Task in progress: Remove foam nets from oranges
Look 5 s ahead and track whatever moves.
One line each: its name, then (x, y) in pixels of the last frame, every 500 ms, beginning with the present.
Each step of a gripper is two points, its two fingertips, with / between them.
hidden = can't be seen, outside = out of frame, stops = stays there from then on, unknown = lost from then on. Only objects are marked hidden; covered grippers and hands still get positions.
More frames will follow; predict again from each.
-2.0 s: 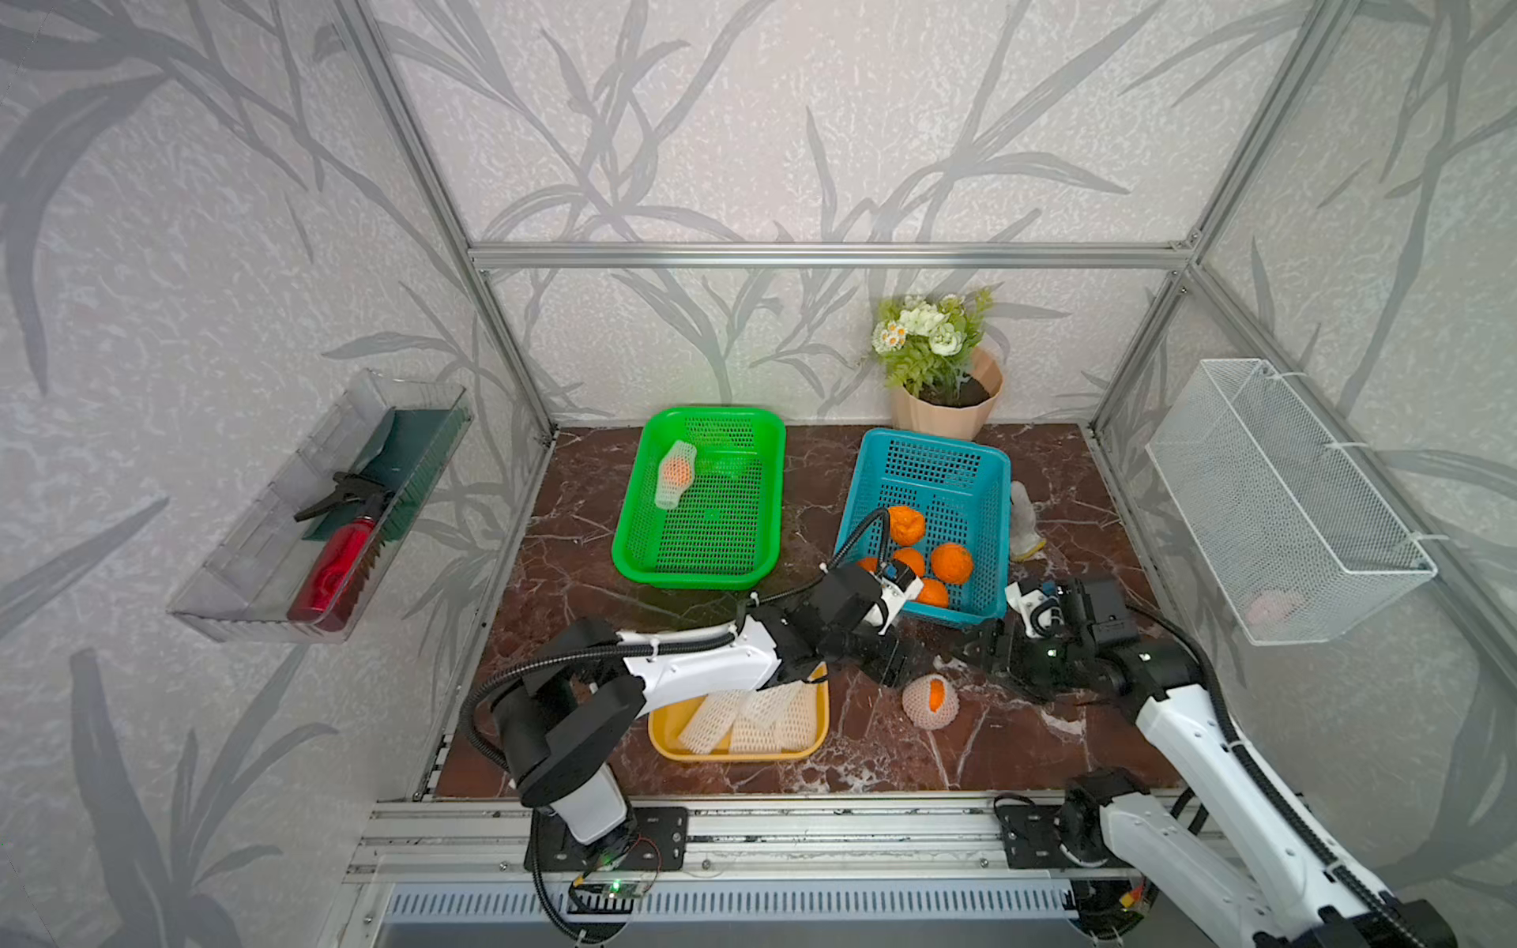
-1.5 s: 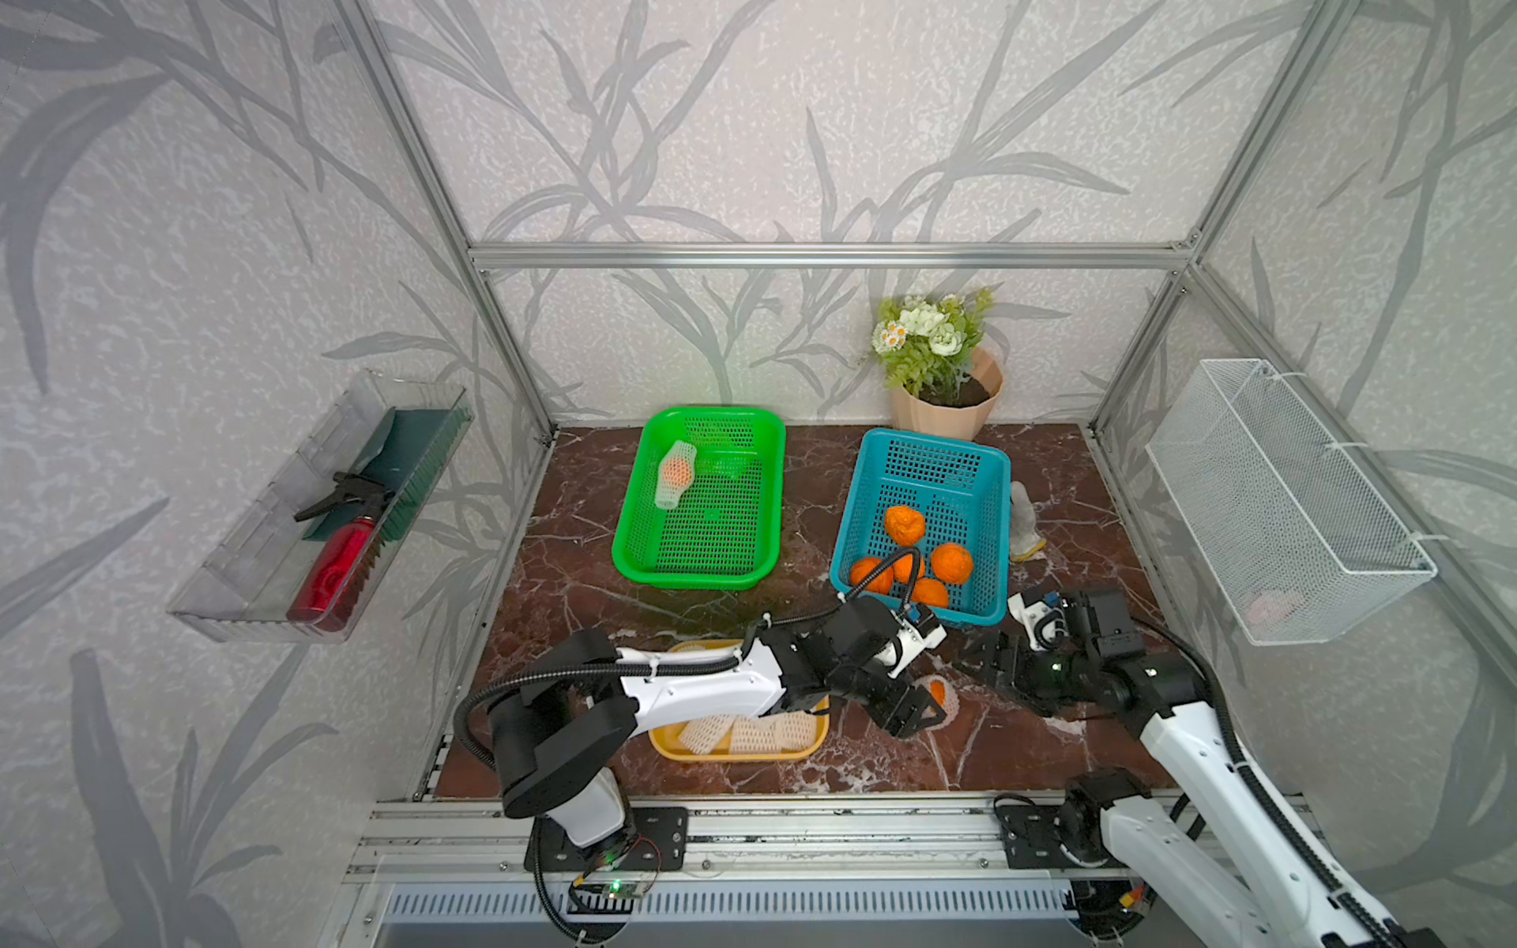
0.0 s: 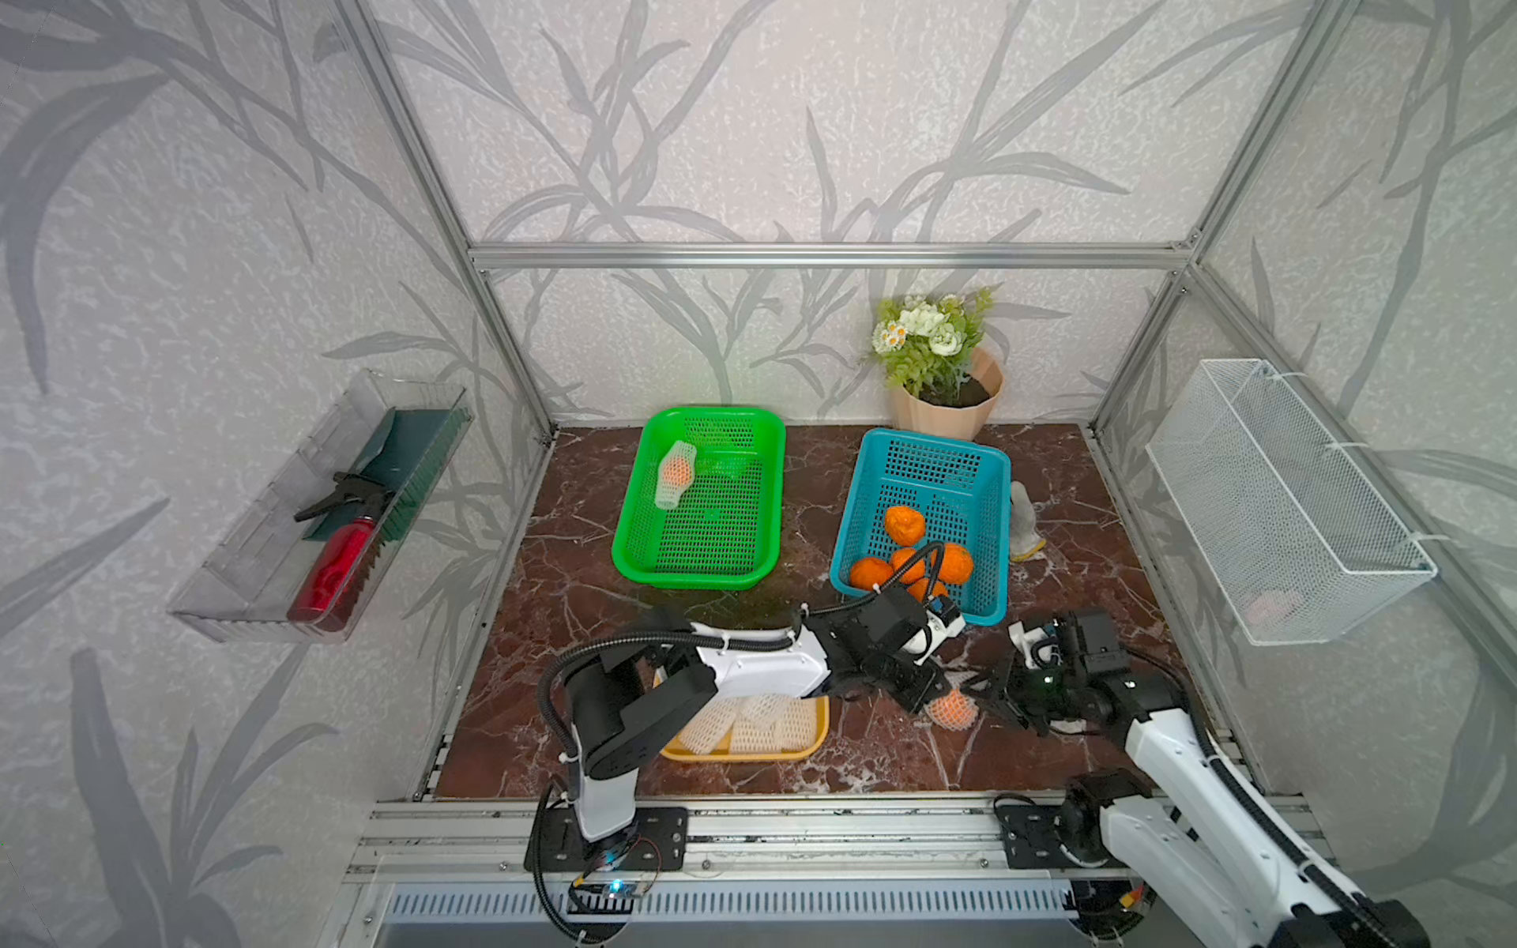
orange: (951, 709) (951, 702) (948, 706) (939, 704) (941, 704) (941, 704) (941, 704) (934, 699) (926, 699) (920, 699) (932, 685)
white foam net: (951, 704) (953, 694) (962, 678) (936, 647) (718, 673) (676, 716) (697, 711) (699, 718) (692, 698) (690, 678) (690, 673)
left gripper: (943, 697)/(953, 687) (958, 687)/(965, 678) (953, 664)/(958, 656) (927, 647)/(934, 638) (766, 678)/(773, 664) (671, 704)/(685, 702) (702, 690)/(716, 687) (687, 702)/(730, 704) (689, 673)/(739, 660) (744, 635)/(747, 585) (751, 626)/(756, 574)
right gripper: (970, 697)/(960, 685) (970, 675)/(962, 661) (974, 664)/(962, 647) (962, 661)/(953, 645) (979, 678)/(972, 649) (970, 678)/(958, 649) (960, 685)/(951, 656) (932, 711)/(927, 673) (917, 709)/(918, 675) stops

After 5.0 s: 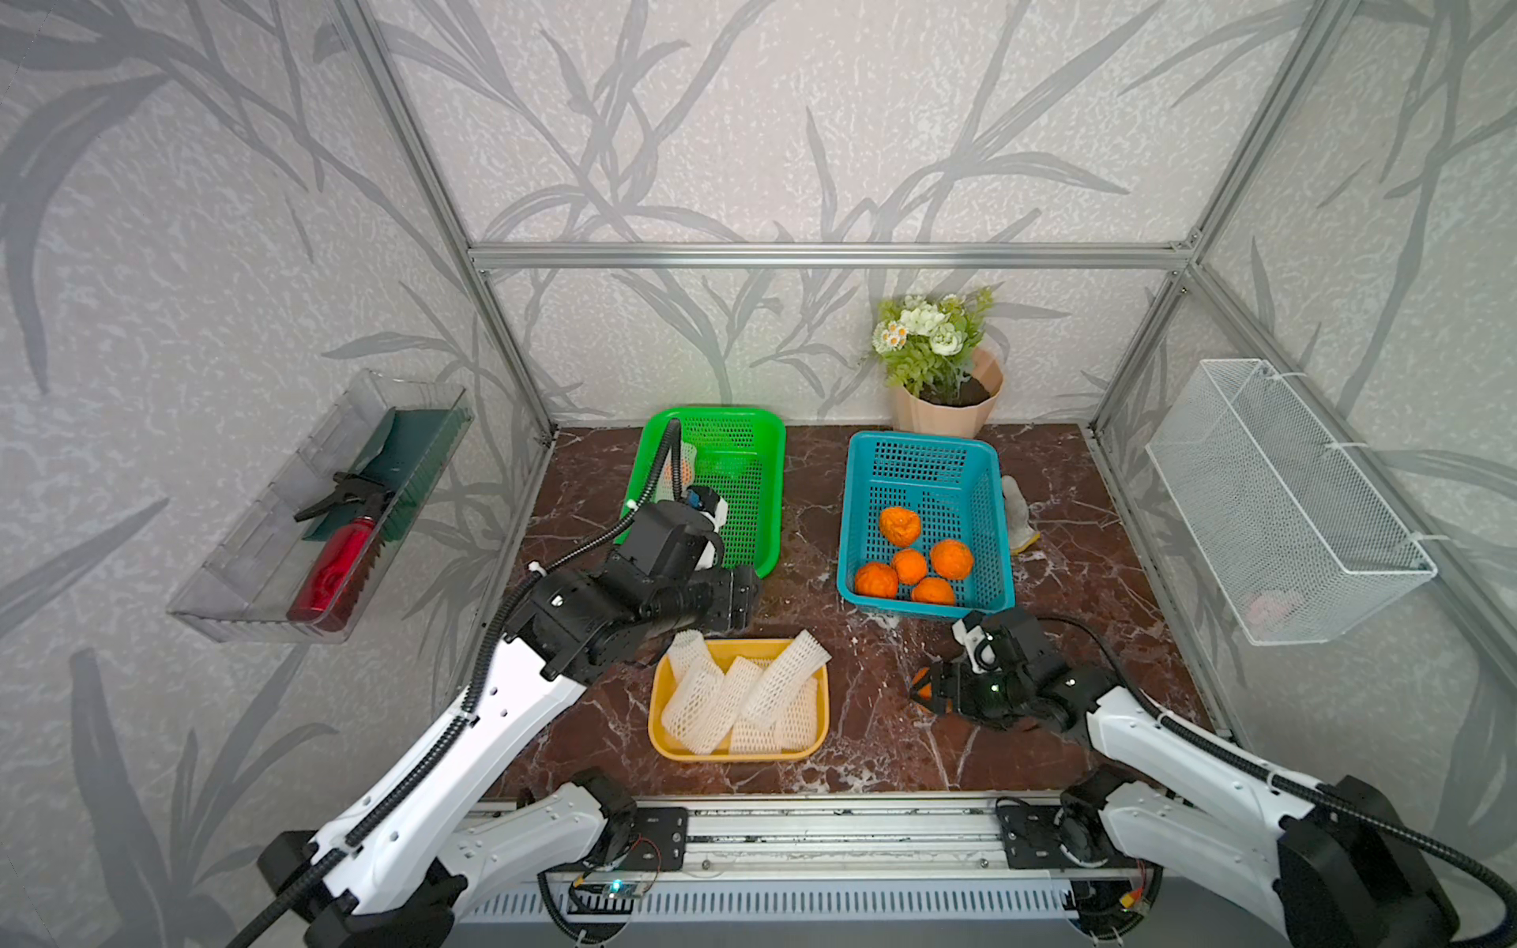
orange: (932, 685) (929, 694) (943, 698) (961, 717) (948, 661) (941, 565) (934, 529) stops
left gripper: (751, 626)/(756, 574) (751, 626)/(758, 574) (751, 626)/(755, 576) (758, 619)/(762, 569) (763, 574)/(763, 524) (736, 528)/(736, 485) (718, 494)/(720, 455) (692, 481)/(712, 460) (675, 480)/(706, 472) stops
right gripper: (913, 702)/(920, 671) (913, 699)/(920, 671) (926, 703)/(934, 675) (942, 719)/(949, 689) (932, 671)/(932, 638) (930, 573)/(930, 543) (922, 528)/(925, 499) (922, 518)/(926, 488) (930, 524)/(936, 495) (935, 532)/(942, 504) (936, 534)/(943, 506)

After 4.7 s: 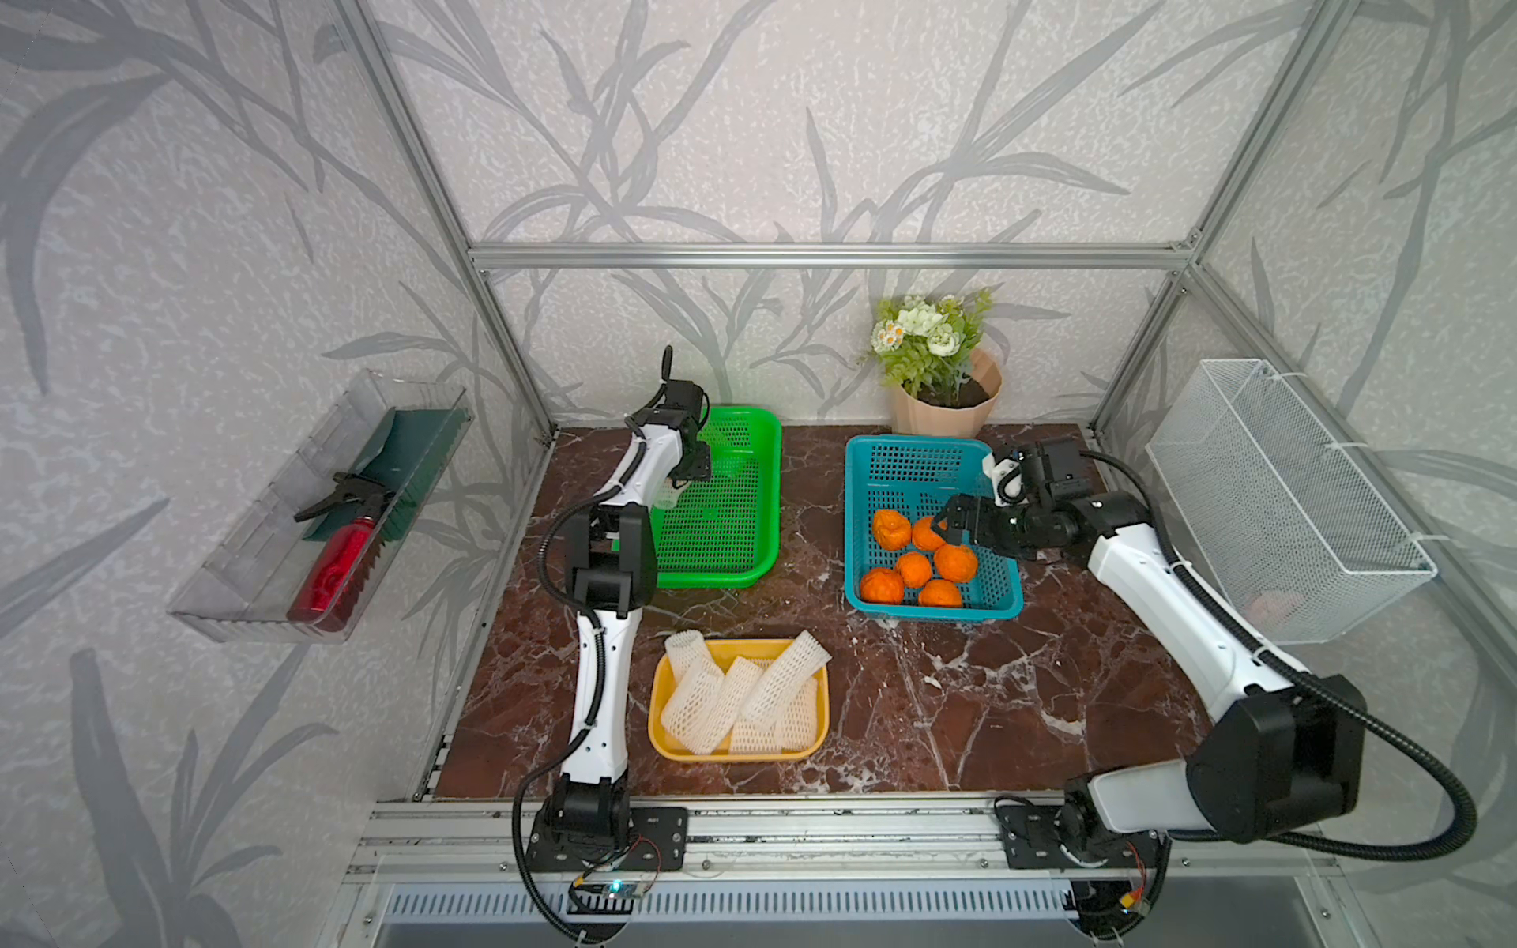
orange in white foam net: (673, 479) (679, 479) (701, 478) (768, 515) (870, 607) (908, 656) (930, 675) stops
left gripper: (673, 486)/(706, 479) (673, 483)/(700, 477) (698, 487)/(716, 471) (774, 538)/(786, 505) (873, 638)/(891, 605) (913, 679)/(934, 650) (929, 696)/(952, 666) stops
right gripper: (936, 533)/(943, 505) (936, 535)/(943, 506) (937, 551)/(942, 522) (944, 597)/(944, 571) (948, 645)/(947, 620) (942, 650)/(938, 628) (950, 661)/(944, 636) (951, 663)/(944, 638) (948, 662)/(941, 638) (946, 661)/(939, 638) (940, 653)/(933, 629)

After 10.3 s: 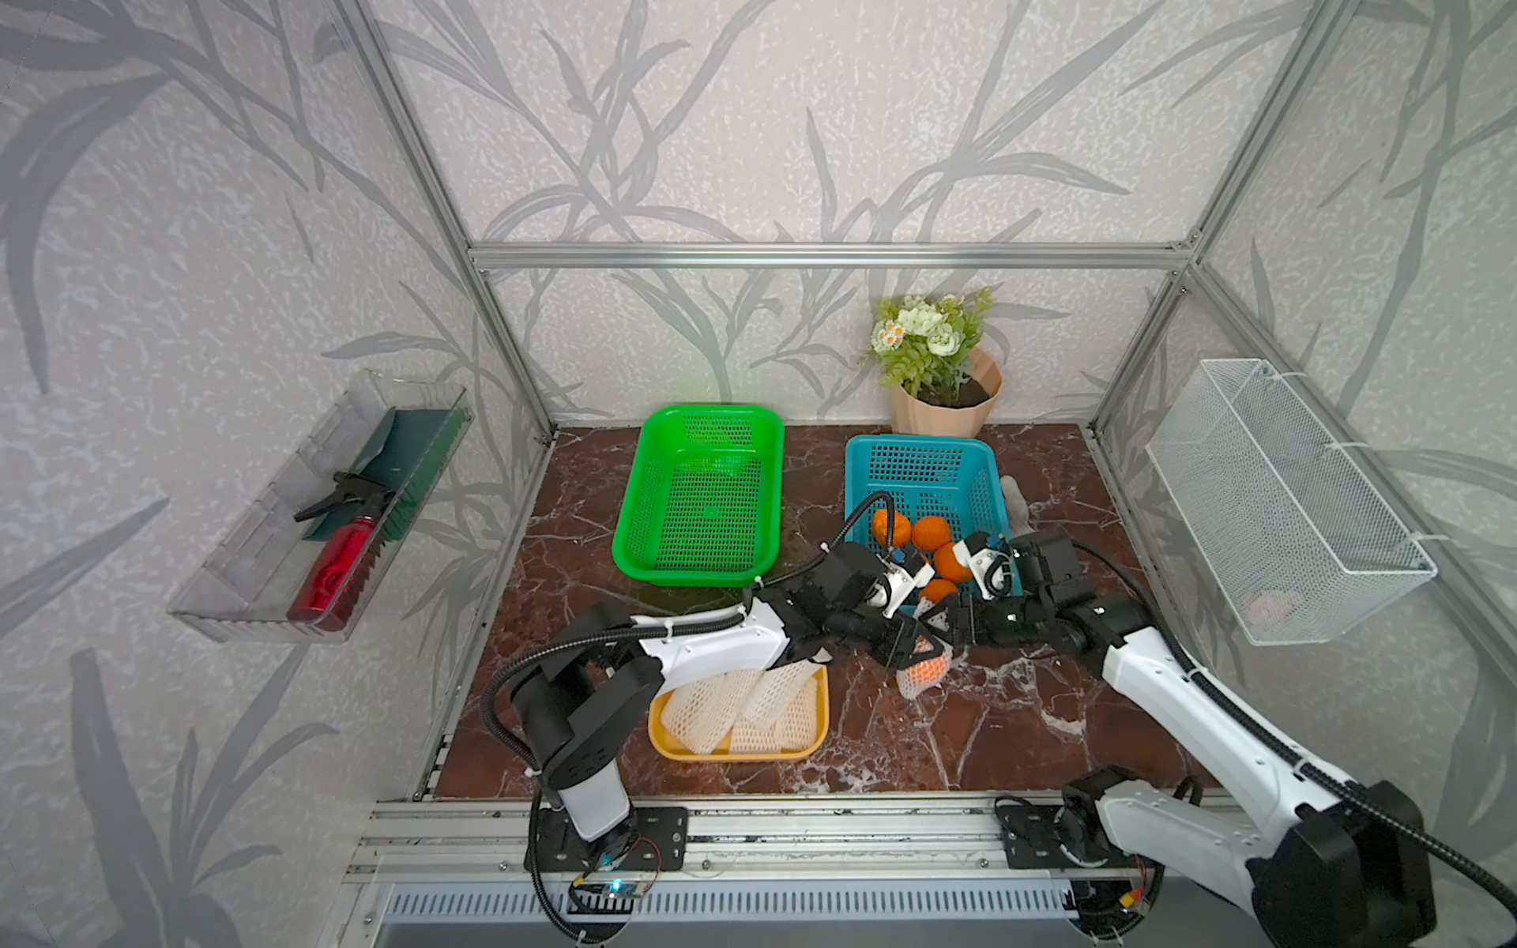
right gripper: (929, 638)/(922, 619) (931, 639)/(924, 620) (928, 645)/(921, 626) (925, 652)/(918, 633) (928, 653)/(921, 632) (932, 649)/(925, 630) (936, 645)/(929, 627) (940, 645)/(932, 629) (942, 657)/(935, 643) stops

